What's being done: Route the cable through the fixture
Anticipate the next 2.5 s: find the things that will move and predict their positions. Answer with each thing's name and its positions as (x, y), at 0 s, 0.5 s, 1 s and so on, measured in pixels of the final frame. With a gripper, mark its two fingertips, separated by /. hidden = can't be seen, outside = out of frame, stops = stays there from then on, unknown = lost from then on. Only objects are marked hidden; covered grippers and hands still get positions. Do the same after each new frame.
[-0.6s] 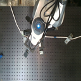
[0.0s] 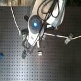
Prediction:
white cable: (38, 33) (39, 34) (40, 35) (40, 34) (39, 34) (40, 35)
robot's right gripper: (39, 33)/(39, 32) (40, 33)/(41, 32) (42, 32)/(43, 32) (42, 30)/(42, 30) (41, 31)/(41, 31) (42, 33)/(42, 32)

